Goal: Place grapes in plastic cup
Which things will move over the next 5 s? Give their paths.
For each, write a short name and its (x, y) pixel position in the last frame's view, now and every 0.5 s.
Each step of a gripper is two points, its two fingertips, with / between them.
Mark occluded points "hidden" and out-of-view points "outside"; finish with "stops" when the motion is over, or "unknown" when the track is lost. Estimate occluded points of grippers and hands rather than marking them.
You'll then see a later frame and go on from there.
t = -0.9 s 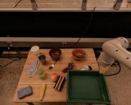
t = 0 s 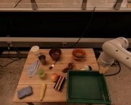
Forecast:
bunch of dark red grapes: (69, 68) (69, 68) (69, 68) (69, 68) (69, 68) (69, 68) (69, 68) (69, 68) (68, 68) (66, 68) (63, 66)
robot's right gripper: (100, 74)/(97, 62) (100, 74)/(97, 62) (100, 74)/(97, 62) (100, 74)/(97, 62) (90, 72)/(86, 62) (79, 70)/(74, 61) (73, 68)/(68, 60) (74, 70)/(68, 62) (72, 69)/(69, 65) (69, 68)/(69, 67) (66, 65)/(65, 64)

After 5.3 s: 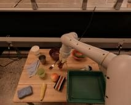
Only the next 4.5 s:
bunch of dark red grapes: (61, 65) (57, 63) (58, 63) (54, 63) (47, 64) (41, 66) (39, 68) (39, 68) (40, 69) (42, 70)
robot's right gripper: (61, 63)/(61, 63) (58, 61)/(57, 60) (58, 61)/(57, 61) (56, 61)/(55, 60) (46, 62)/(45, 62) (41, 65)/(40, 64) (39, 66)/(38, 66) (38, 67)/(36, 66) (43, 70)/(33, 65) (46, 71)/(33, 64)

